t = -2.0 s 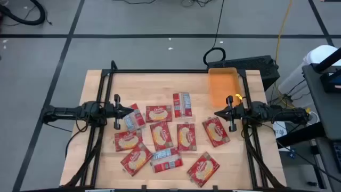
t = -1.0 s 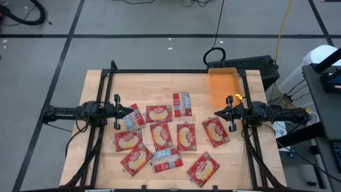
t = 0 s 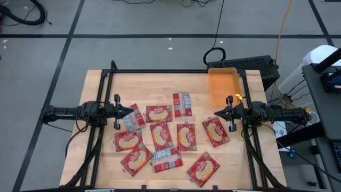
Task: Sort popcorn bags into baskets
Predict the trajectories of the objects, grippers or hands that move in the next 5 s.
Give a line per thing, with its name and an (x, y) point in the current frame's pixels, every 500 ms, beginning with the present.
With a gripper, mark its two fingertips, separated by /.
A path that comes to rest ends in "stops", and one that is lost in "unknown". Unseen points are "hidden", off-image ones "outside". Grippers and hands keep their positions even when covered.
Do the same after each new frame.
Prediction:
robot's left gripper: (134, 111)/(134, 112) (134, 111)/(134, 112) (134, 111)/(134, 112) (134, 111)/(134, 112) (134, 111)/(134, 112) (134, 111)/(134, 112) (134, 111)/(134, 112) (135, 110)/(135, 111) (135, 106)/(135, 106) (130, 101)/(130, 101) (140, 114)/(140, 115)
robot's right gripper: (215, 114)/(215, 114) (215, 114)/(215, 114) (215, 114)/(215, 114) (216, 110)/(216, 110) (219, 108)/(219, 108) (227, 98)/(227, 98) (233, 77)/(233, 77) (217, 79)/(217, 79) (199, 98)/(199, 98) (200, 112)/(200, 112) (205, 119)/(209, 116)

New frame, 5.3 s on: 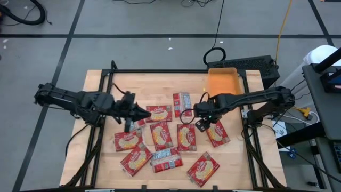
red popcorn bag: (216, 132) (216, 132) (217, 132) (213, 131) (207, 129) (201, 121) (197, 115) (196, 113) (194, 113) (179, 95) (166, 79)
robot's left gripper: (153, 114)/(153, 115) (163, 118)/(163, 119) (164, 117)/(164, 118) (165, 111)/(165, 112) (164, 106)/(167, 110) (178, 111)/(183, 117) (187, 110)/(193, 116) (196, 105)/(200, 110) (197, 105)/(198, 106) (181, 89)/(182, 90) (165, 70)/(165, 71)
robot's right gripper: (204, 126)/(210, 122) (200, 124)/(204, 117) (205, 123)/(206, 119) (203, 125)/(203, 125) (197, 120)/(197, 120) (197, 111)/(197, 111) (197, 105)/(197, 105) (196, 106)/(196, 106) (196, 101)/(196, 101) (201, 90)/(203, 89) (195, 90)/(197, 88)

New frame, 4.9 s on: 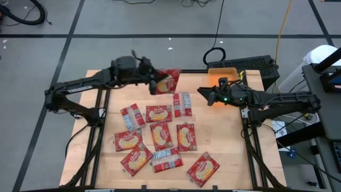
red popcorn bag: (167, 82) (164, 68) (174, 62) (185, 62) (189, 59) (190, 60) (200, 67) (218, 74) (222, 77) stops
robot's left gripper: (168, 73)/(168, 75) (161, 58)/(162, 59) (172, 55)/(173, 56) (179, 54)/(180, 55) (183, 52)/(183, 53) (176, 51)/(179, 54) (153, 63)/(159, 68) (156, 75)/(161, 80) (163, 79)/(168, 83) (164, 77)/(170, 82) (163, 75)/(169, 79)
robot's right gripper: (197, 90)/(199, 88) (193, 94)/(194, 92) (198, 89)/(197, 86) (201, 72)/(200, 69) (198, 65)/(198, 64) (202, 66)/(202, 66) (211, 69)/(211, 69) (226, 74)/(226, 74) (231, 73)/(231, 73) (229, 76)/(229, 75) (226, 73)/(229, 71)

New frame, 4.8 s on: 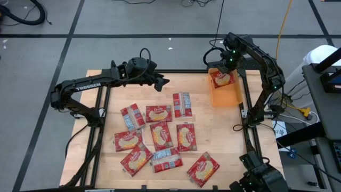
red popcorn bag: (159, 114) (159, 114) (159, 114) (159, 114) (159, 114) (159, 114) (159, 114) (159, 114) (159, 114) (161, 113) (164, 109)
robot's left gripper: (164, 76)/(169, 80) (162, 73)/(168, 77) (162, 73)/(168, 77) (164, 77)/(170, 81) (165, 77)/(171, 82) (162, 82)/(167, 87) (146, 98)/(152, 103) (141, 101)/(146, 108) (145, 105)/(148, 112) (149, 110)/(150, 111) (155, 102)/(155, 102)
robot's right gripper: (228, 74)/(229, 73) (227, 71)/(231, 68) (220, 76)/(224, 73) (221, 88)/(225, 85) (220, 88)/(223, 85) (217, 84)/(221, 82) (206, 86)/(210, 85) (195, 90)/(198, 89) (194, 91)/(196, 89) (195, 87)/(198, 85) (194, 83)/(197, 81)

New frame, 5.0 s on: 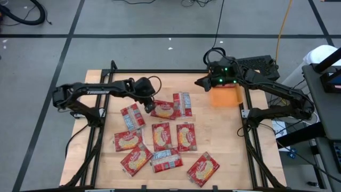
red popcorn bag: (164, 110) (166, 98) (173, 97) (177, 99) (176, 100) (190, 98) (208, 95) (220, 90) (226, 88) (228, 95) (226, 98)
robot's left gripper: (154, 103)/(154, 103) (162, 96)/(162, 96) (166, 94)/(166, 94) (169, 94)/(169, 94) (170, 95)/(170, 95) (168, 87)/(169, 90) (160, 80)/(165, 86) (161, 84)/(164, 88) (161, 86)/(164, 90) (162, 87)/(165, 91) (164, 84)/(167, 88)
robot's right gripper: (195, 83)/(197, 81) (188, 86)/(190, 83) (188, 92)/(188, 87) (189, 95)/(190, 89) (185, 102)/(185, 97) (192, 102)/(192, 101) (211, 95)/(211, 95) (230, 87)/(230, 87) (230, 86)/(230, 85) (233, 92)/(233, 92) (231, 95)/(232, 94)

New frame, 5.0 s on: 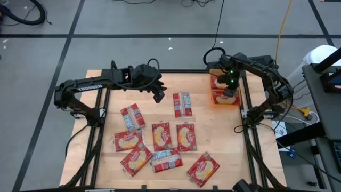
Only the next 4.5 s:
robot's left gripper: (164, 84)/(167, 88) (164, 84)/(167, 88) (164, 84)/(167, 88) (163, 90)/(165, 94) (161, 91)/(164, 95) (159, 90)/(162, 94) (141, 104)/(145, 106) (126, 127)/(135, 130) (124, 129)/(134, 132) (129, 127)/(134, 129)
robot's right gripper: (231, 95)/(232, 94) (231, 93)/(233, 89) (225, 102)/(227, 99) (223, 114)/(225, 112) (224, 107)/(225, 106) (222, 105)/(223, 104) (210, 97)/(210, 96) (203, 90)/(203, 90) stops

